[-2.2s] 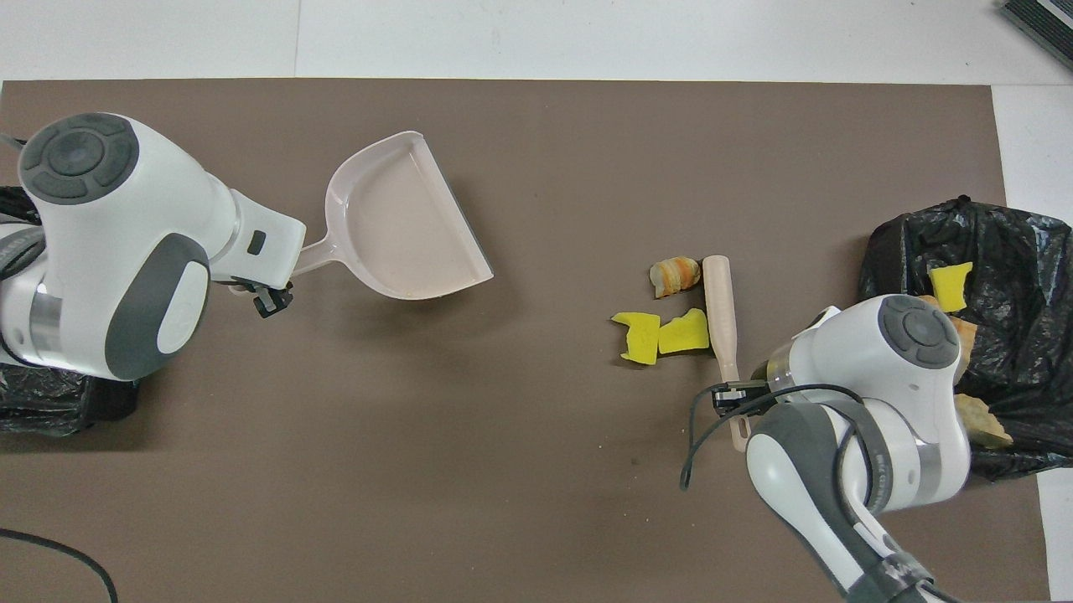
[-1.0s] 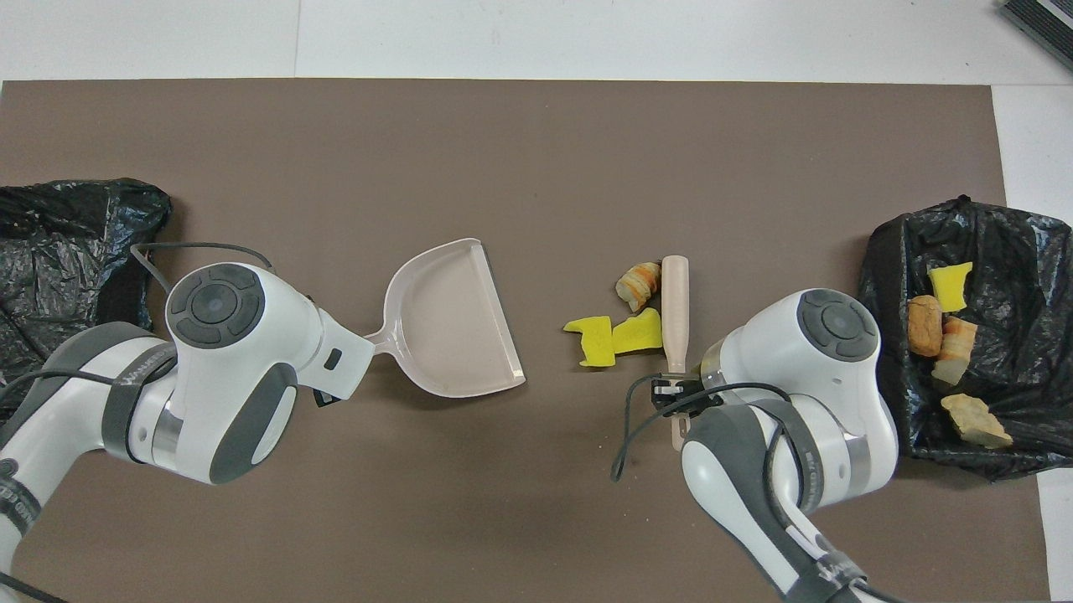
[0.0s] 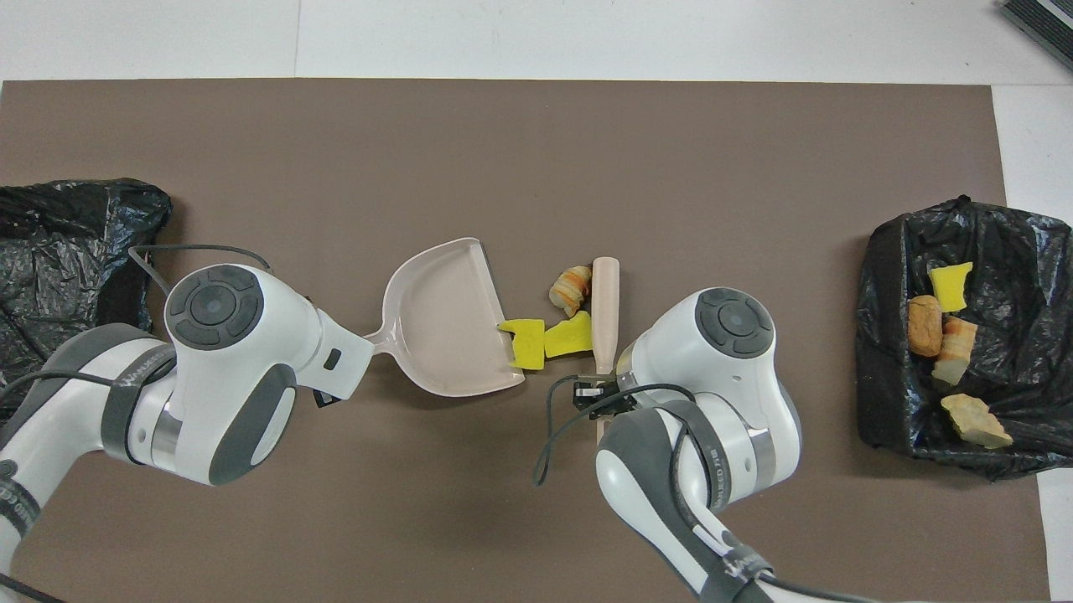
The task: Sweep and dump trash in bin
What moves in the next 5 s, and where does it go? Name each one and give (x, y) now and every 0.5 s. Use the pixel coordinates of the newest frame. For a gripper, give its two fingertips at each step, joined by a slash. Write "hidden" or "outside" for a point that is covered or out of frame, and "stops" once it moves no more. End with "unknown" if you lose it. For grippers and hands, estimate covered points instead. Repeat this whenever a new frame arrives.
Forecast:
beige dustpan: (438, 323) (435, 321) (433, 317) (419, 299) (378, 261) (274, 232) (119, 234) (11, 275) (3, 331) (3, 348) hidden
beige hand brush: (605, 352) (556, 357) (514, 364) (505, 367) (535, 362) (559, 387) (531, 454) (513, 505) (516, 509) (524, 497) (530, 484)
bread piece: (570, 288) (524, 290) (486, 291) (457, 271) (412, 226) (301, 188) (126, 177) (8, 205) (14, 242) (59, 224) (59, 224)
yellow sponge piece: (525, 342) (481, 352) (445, 351) (426, 330) (395, 298) (289, 265) (115, 254) (3, 275) hidden (11, 332) (8, 330)
yellow sponge piece: (568, 335) (518, 334) (474, 325) (444, 298) (403, 259) (294, 224) (122, 210) (12, 223) hidden (28, 283) (23, 281)
robot's left gripper: (336, 366)/(330, 346) (336, 366)/(329, 346) (335, 365)/(327, 346) (325, 358)/(316, 339) (297, 342)/(284, 326) (185, 314)/(167, 299) (8, 322)/outside outside outside outside outside
robot's right gripper: (614, 414)/(597, 412) (552, 419)/(535, 417) (517, 432)/(500, 430) (498, 432)/(481, 430) (541, 429)/(522, 427) (583, 444)/(563, 444) (554, 524)/(534, 526) (528, 577)/(510, 578) (532, 576)/(514, 577) (541, 561)/(523, 562) (549, 543)/(526, 544)

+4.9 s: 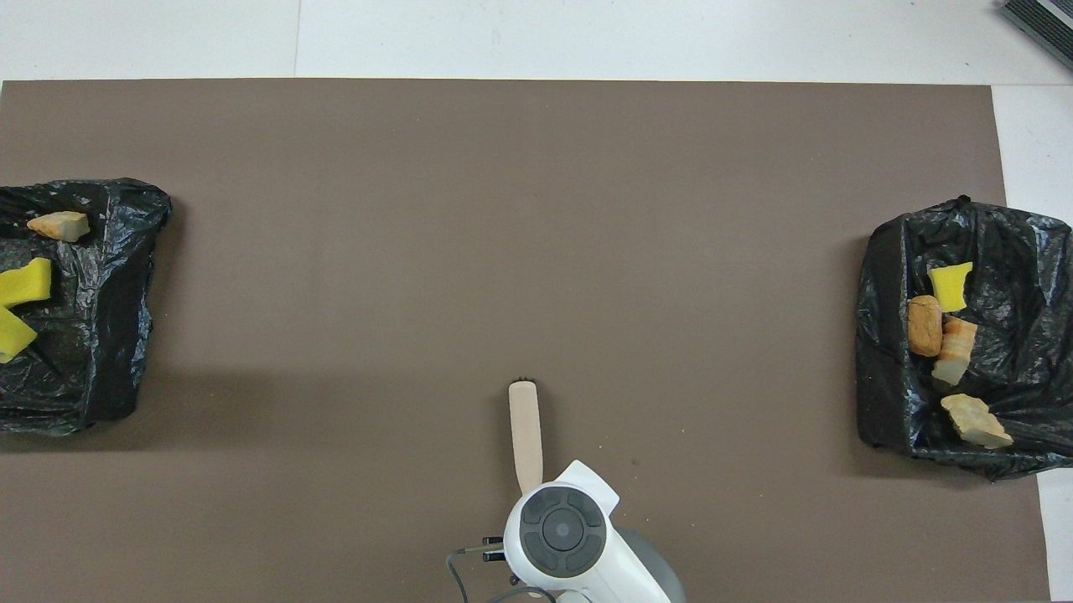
beige dustpan: hidden (30, 204) (165, 172) (341, 169) (452, 187) (517, 206) (525, 221) stops
robot's left gripper: outside outside (22, 262)/outside (321, 280)/(294, 274) (495, 299)/(472, 297) (532, 308)/(511, 308) (539, 310)/(506, 310) (489, 263)/(423, 272) (371, 246)/(297, 253) (272, 255)/(191, 251) (159, 290)/(64, 282)
robot's right gripper: (545, 547)/(527, 549) (568, 544)/(509, 548) (621, 479)/(548, 484) (713, 381)/(639, 390) (857, 303)/(778, 321) (967, 266)/(879, 282) (1004, 267)/(912, 272) (995, 276)/(904, 277) stops

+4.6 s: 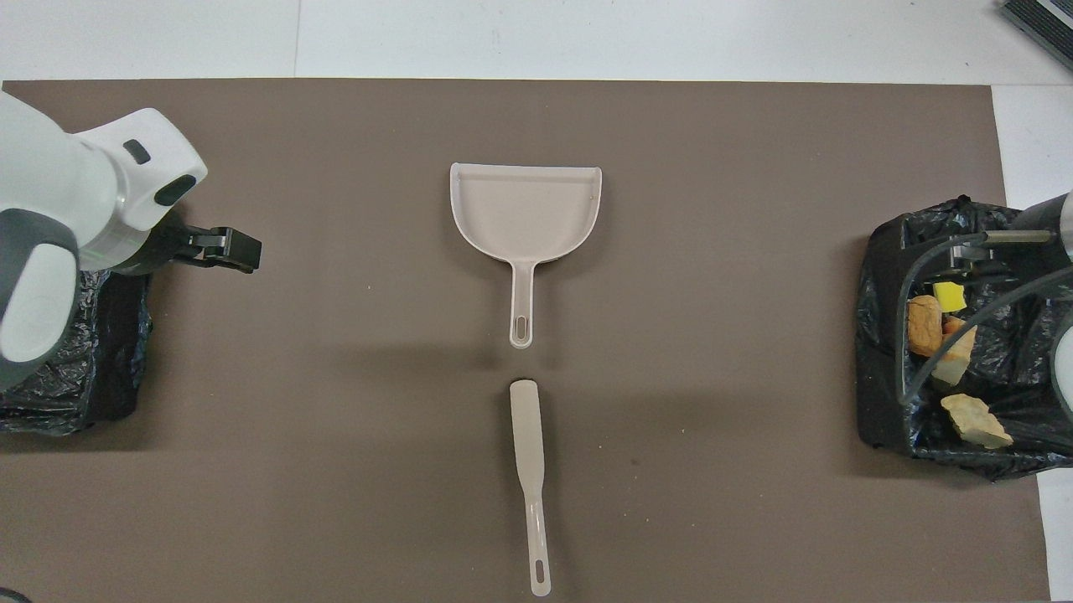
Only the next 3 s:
robot's left gripper: (245, 261)/(161, 255) (137, 297)/(39, 290) (60, 330)/outside (75, 325)/outside (56, 323)/outside stops

